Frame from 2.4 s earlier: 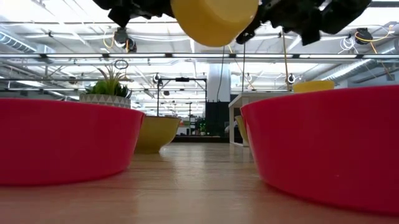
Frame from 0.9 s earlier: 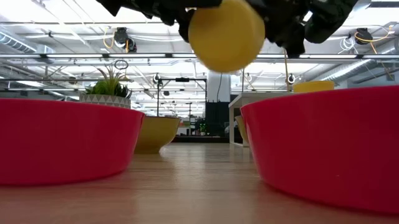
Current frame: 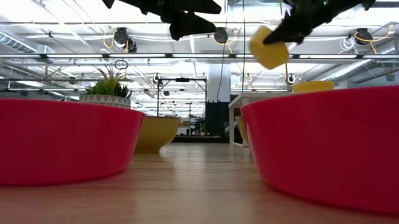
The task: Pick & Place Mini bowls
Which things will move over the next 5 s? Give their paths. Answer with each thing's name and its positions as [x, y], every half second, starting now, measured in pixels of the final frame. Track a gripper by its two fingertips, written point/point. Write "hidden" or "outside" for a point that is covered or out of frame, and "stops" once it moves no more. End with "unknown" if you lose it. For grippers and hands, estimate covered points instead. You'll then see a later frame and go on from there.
yellow plastic mini bowl: [269, 48] [310, 57] [313, 72] [315, 83] [315, 85] stops
robot's left gripper: [218, 27]/[220, 9] [212, 38]/[216, 24] [207, 48]/[209, 37] [207, 48]/[209, 37] [207, 48]/[209, 37] [204, 53]/[206, 42] [202, 55]/[204, 44] [202, 55]/[204, 44] [200, 58]/[202, 47] stops
robot's right gripper: [265, 43]/[265, 43] [298, 61]/[298, 61] [300, 78]/[300, 78] [302, 80]/[302, 80] [300, 74]/[304, 73] [287, 60]/[290, 64] [296, 70]/[297, 77] [344, 103]/[346, 108] [348, 129]/[349, 130] [352, 133]/[352, 133] [288, 29]/[288, 29]

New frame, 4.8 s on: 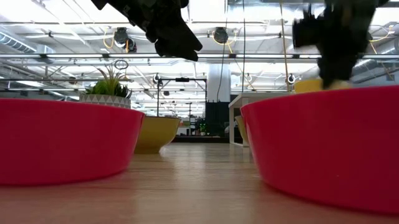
yellow plastic mini bowl: [330, 95] [315, 72] [300, 49] [312, 68] [319, 75] [317, 79] [316, 82] [315, 85] stops
glossy yellow ceramic bowl: [267, 133] [267, 133] [267, 133] [267, 133] [267, 133] [267, 133] [267, 133] [267, 133] [267, 133] [267, 133] [272, 125]
robot's left gripper: [199, 58]/[201, 48] [201, 57]/[202, 48] [200, 60]/[202, 53] [198, 64]/[200, 58] [197, 65]/[199, 60] [197, 65]/[199, 60] [196, 66]/[198, 60] [196, 66]/[198, 60] [161, 97]/[163, 93] [153, 104]/[158, 98] [154, 98]/[157, 90]
robot's right gripper: [323, 86]/[323, 86] [274, 16]/[274, 16] [293, 42]/[293, 42] [302, 63]/[302, 63] [307, 71]/[307, 71] [306, 71]/[307, 71] [304, 71]/[307, 70] [274, 56]/[277, 59] [255, 47]/[253, 53] [275, 52]/[271, 58] [325, 95]/[312, 101]

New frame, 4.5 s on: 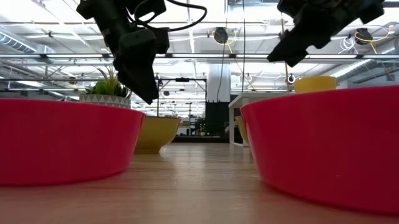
glossy yellow ceramic bowl: [267, 133] [272, 125] [276, 117] [281, 108] [264, 52] [273, 70] [279, 87] [274, 87] [266, 85] [255, 83] [250, 85]
robot's left gripper: [153, 104]/[158, 98] [154, 98]/[157, 90] [161, 90]/[163, 79] [162, 90]/[164, 81] [171, 84]/[174, 75] [176, 83]/[180, 76] [178, 87]/[182, 82] [177, 89]/[182, 86] stops
robot's right gripper: [275, 52]/[271, 58] [325, 95]/[312, 101] [317, 138]/[299, 135] [297, 110]/[296, 110] [256, 23]/[256, 23] [271, 73]/[271, 73] [271, 90]/[271, 90] [275, 92]/[275, 91] [259, 86]/[259, 86] [247, 80]/[248, 80] [241, 76]/[244, 75]

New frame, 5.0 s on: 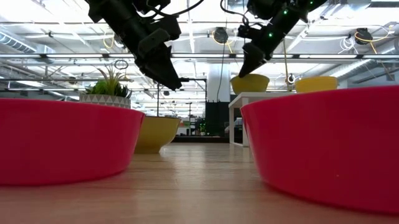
glossy yellow ceramic bowl: [148, 134] [148, 134] [148, 134] [148, 134] [148, 134] [142, 126] [163, 87] [176, 59] [178, 47] [183, 53] [206, 60]
robot's left gripper: [177, 89]/[181, 87] [175, 90]/[175, 79] [140, 97]/[127, 86] [131, 117]/[117, 117] [129, 128]/[118, 130] [136, 124]/[136, 124] [151, 81]/[150, 81] [148, 43]/[147, 42] [144, 25]/[142, 24] [147, 32]/[143, 30] [177, 13]/outside
robot's right gripper: [241, 76]/[244, 75] [243, 47]/[245, 47] [246, 24]/[245, 28] [248, 17]/[245, 23] [247, 13]/[244, 21] [247, 14]/[245, 21] [253, 18]/[245, 27] outside/[219, 12] [222, 21]/[206, 38] [224, 29]/[212, 39] [223, 27]/[223, 28]

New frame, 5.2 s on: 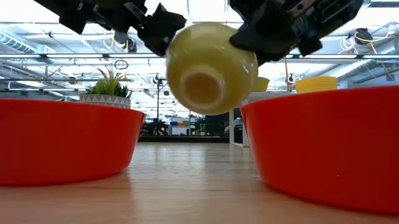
glossy yellow ceramic bowl: [212, 68] [233, 56] [250, 52] [250, 73] [251, 76] [251, 79] stops
robot's left gripper: [186, 19]/outside [196, 16]/outside [206, 41]/[195, 22] [202, 62]/[196, 44] [202, 62]/[196, 44] [201, 64]/[195, 46] [199, 69]/[193, 50] [197, 72]/[194, 49] [185, 81]/[181, 54] [183, 80]/[178, 50] [180, 77]/[173, 44]
robot's right gripper: [233, 40]/[232, 40] [240, 19]/[240, 19] [244, 47]/[244, 47] [241, 70]/[241, 70] [243, 72]/[243, 73] [240, 71]/[242, 71] [247, 28]/[246, 35] outside [348, 10]/[336, 32] outside outside

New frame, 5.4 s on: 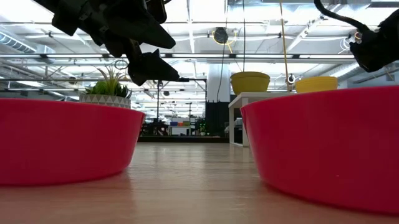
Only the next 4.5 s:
glossy yellow ceramic bowl: hidden hidden [256, 37] [252, 57] [249, 69] [250, 71] [250, 74] [250, 76] stops
robot's left gripper: [180, 77]/[173, 44] [180, 76]/[173, 44] [181, 76]/[172, 45] [188, 71]/[179, 47] [191, 79]/[189, 61] [189, 84]/[188, 66] [185, 88]/[183, 67] [91, 124]/[71, 83] [97, 132]/[89, 115] [93, 163]/[82, 157]
robot's right gripper: outside outside [269, 21]/[269, 21] [246, 50]/[246, 50] [243, 63]/[243, 63] [246, 66]/[246, 66] [240, 52]/[243, 53] [239, 30]/[241, 33] [237, 24]/[239, 27] [239, 22]/[240, 26]

